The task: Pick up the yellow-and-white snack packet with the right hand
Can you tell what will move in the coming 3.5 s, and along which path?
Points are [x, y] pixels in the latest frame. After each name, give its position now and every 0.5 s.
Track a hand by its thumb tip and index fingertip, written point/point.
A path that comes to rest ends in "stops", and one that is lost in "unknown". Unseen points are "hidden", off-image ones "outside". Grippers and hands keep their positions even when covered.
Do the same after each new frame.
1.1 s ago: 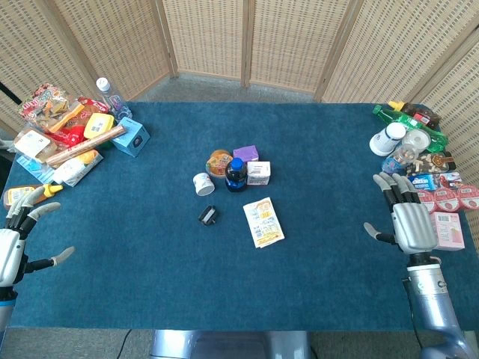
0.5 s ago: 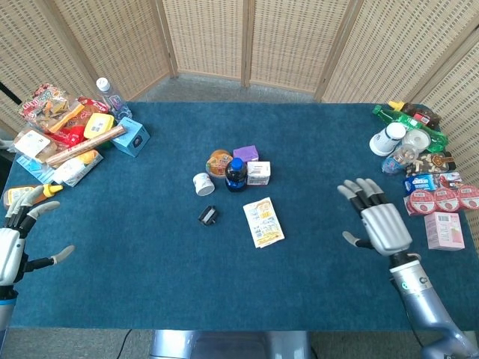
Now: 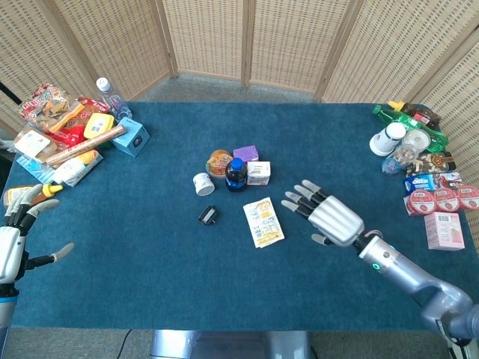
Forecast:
yellow-and-white snack packet: [263, 222] [263, 222] [263, 222] [263, 222] [266, 225] [279, 234] [279, 231] [275, 230]
right robot hand: [313, 236]/[282, 202] [280, 233]/[254, 218] [272, 230]/[249, 219] [265, 228]/[244, 222] [264, 229]/[245, 226] [269, 232]/[252, 234] [274, 231]/[261, 230] [272, 233]/[260, 231]

